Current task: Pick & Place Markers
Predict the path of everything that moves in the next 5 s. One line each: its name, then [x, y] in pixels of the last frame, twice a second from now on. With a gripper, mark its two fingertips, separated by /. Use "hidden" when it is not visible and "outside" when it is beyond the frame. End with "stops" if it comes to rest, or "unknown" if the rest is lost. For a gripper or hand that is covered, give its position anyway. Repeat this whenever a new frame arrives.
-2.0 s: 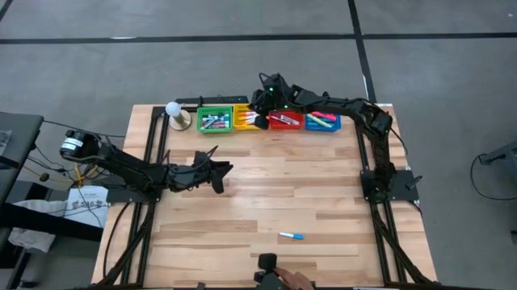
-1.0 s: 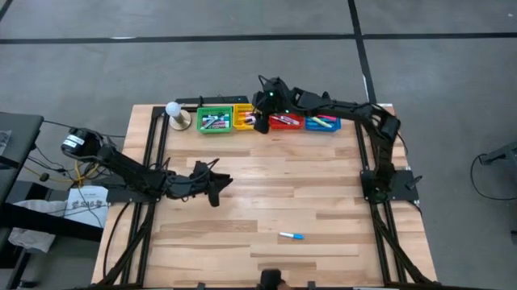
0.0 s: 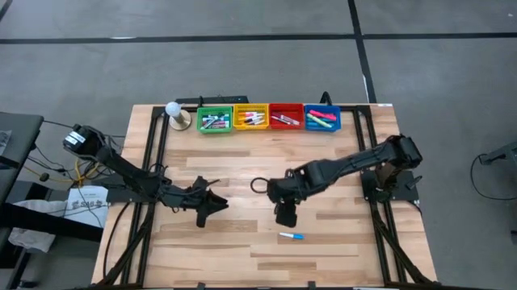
white marker with blue cap: [292, 235] [292, 235] [292, 235] [292, 235] [284, 222] [266, 193] hidden hidden hidden [247, 114] [247, 114]
robot's left gripper: [228, 203]/[229, 207] [222, 197]/[220, 201] [220, 202]/[219, 206] [221, 202]/[219, 207] [221, 203]/[220, 207] [221, 198]/[221, 202] [221, 188]/[221, 192] [221, 181]/[222, 184] [222, 172]/[223, 176] [223, 172]/[224, 176] [227, 179]/[227, 182]
robot's right gripper: [281, 208]/[282, 200] [281, 216]/[283, 208] [288, 234]/[289, 227] [284, 237]/[285, 231] [285, 229]/[285, 227] [259, 197]/[259, 196] [245, 149]/[245, 149] [248, 117]/[248, 116] [247, 108]/[248, 105] [253, 117]/[254, 114] [248, 134]/[249, 131]

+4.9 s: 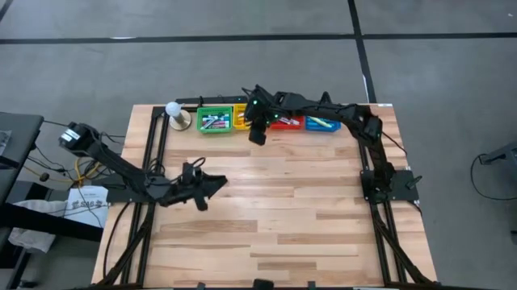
robot's left gripper: [227, 177]/[228, 179] [189, 181]/[186, 187] [189, 160]/[189, 167] [194, 142]/[195, 148] [206, 166]/[205, 171] [200, 164]/[200, 167] [205, 173]/[205, 173] stops
robot's right gripper: [250, 129]/[251, 126] [236, 151]/[238, 148] [233, 177]/[235, 174] [289, 140]/[293, 137] [305, 166]/[305, 162] [333, 154]/[333, 151] [338, 166]/[337, 163] [326, 183]/[325, 180] stops

